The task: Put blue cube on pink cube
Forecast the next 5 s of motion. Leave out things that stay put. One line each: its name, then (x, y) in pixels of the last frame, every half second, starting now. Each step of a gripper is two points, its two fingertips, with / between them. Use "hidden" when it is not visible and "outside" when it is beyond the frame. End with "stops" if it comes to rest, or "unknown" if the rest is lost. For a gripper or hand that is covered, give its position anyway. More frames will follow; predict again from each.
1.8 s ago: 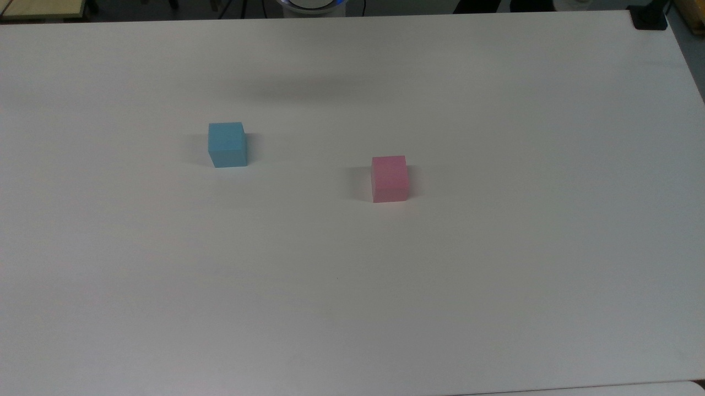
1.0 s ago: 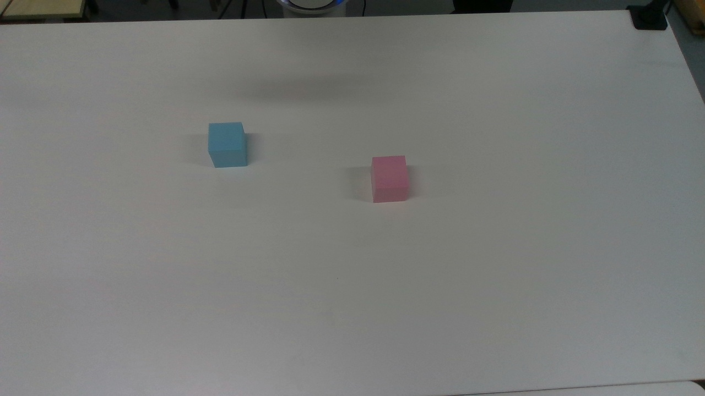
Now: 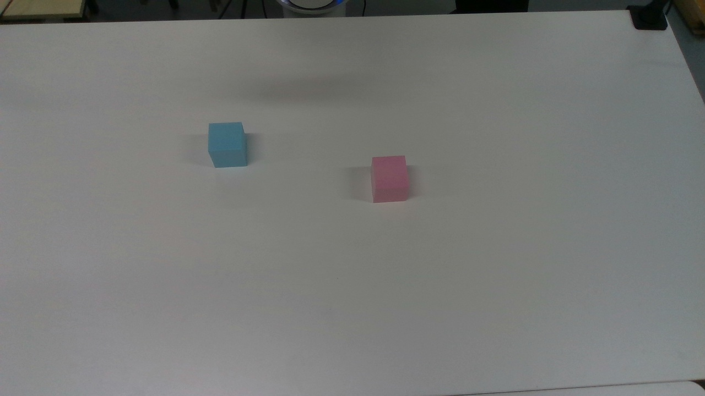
robot gripper: outside outside (145, 8)/(216, 12) (153, 10)/(223, 17) (156, 12)/(227, 17) (161, 24)/(229, 26) (180, 70)/(241, 70) (193, 110)/(248, 107) (197, 126)/(251, 123) (206, 141)/(257, 137) (211, 141)/(250, 140)

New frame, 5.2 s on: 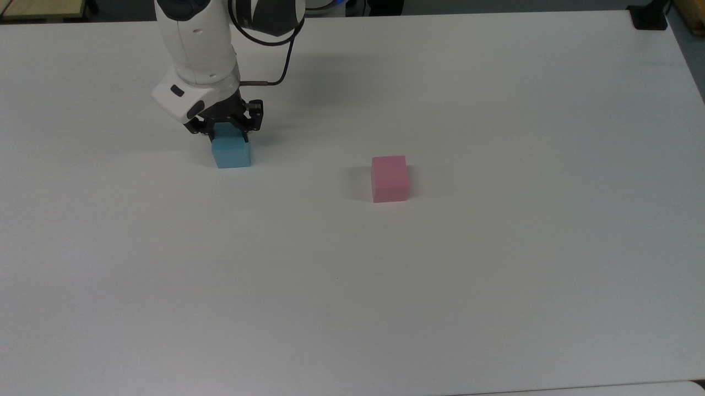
blue cube: (230, 145) (227, 118) (246, 95) (330, 114) (384, 148) (396, 161) stops
robot gripper: (213, 141)/(247, 141) (206, 112)/(245, 114) (222, 85)/(266, 88) (309, 107)/(350, 108) (365, 144)/(403, 142) (378, 158)/(415, 156) (374, 159)/(415, 157) (361, 154)/(415, 155) (303, 112)/(364, 123) (215, 43)/(284, 57) outside

